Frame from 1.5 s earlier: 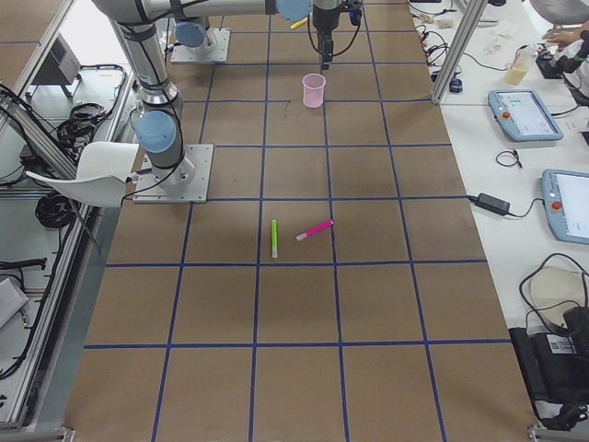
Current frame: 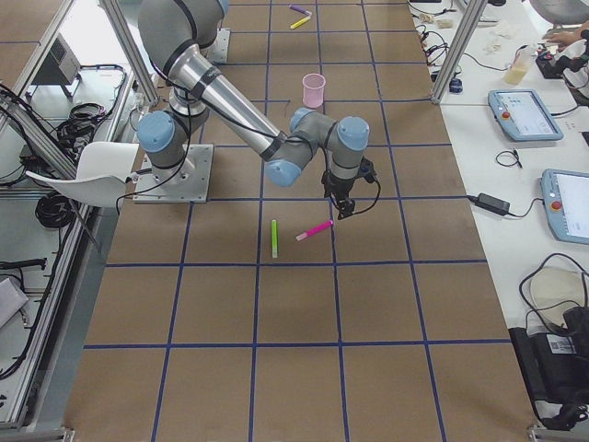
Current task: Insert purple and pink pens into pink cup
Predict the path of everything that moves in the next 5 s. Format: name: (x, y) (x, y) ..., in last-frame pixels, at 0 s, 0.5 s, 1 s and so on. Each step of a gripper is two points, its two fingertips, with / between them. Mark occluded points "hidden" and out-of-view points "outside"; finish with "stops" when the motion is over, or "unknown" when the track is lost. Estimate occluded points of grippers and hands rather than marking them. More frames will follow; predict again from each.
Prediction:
pink pen: (315, 230) (315, 230) (315, 230) (315, 228) (317, 219) (326, 150) (319, 93) (315, 59) (318, 69) (317, 81) (316, 87)
right gripper: (344, 218)/(337, 211) (340, 224)/(332, 216) (335, 230)/(328, 221) (333, 227)/(328, 220) (333, 214)/(329, 210) (339, 143)/(335, 139) (329, 84)/(326, 81) (323, 48)/(320, 45) (326, 57)/(323, 54) (328, 63)/(324, 59) (329, 69)/(324, 64)

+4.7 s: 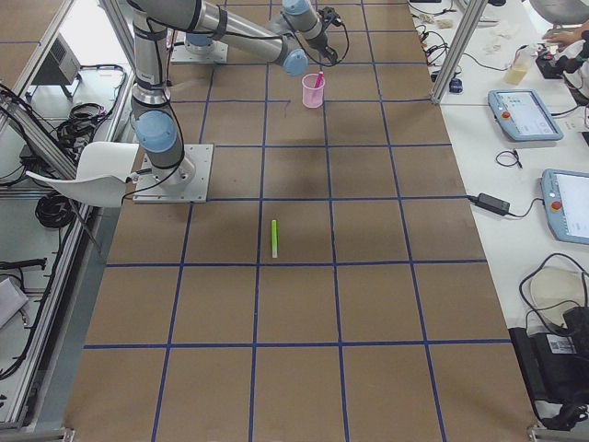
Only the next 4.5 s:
purple pen: hidden hidden hidden (311, 61) (312, 71) (312, 78) (313, 82) stops
right gripper: (329, 65)/(324, 61) (328, 72)/(324, 67) (327, 79)/(325, 73) (326, 86)/(325, 80) (329, 91)/(327, 84) stops
left gripper: outside outside outside (309, 56)/(310, 52) (309, 67)/(310, 64) (310, 74)/(311, 70) (311, 76)/(312, 72) (312, 77)/(313, 73) outside outside

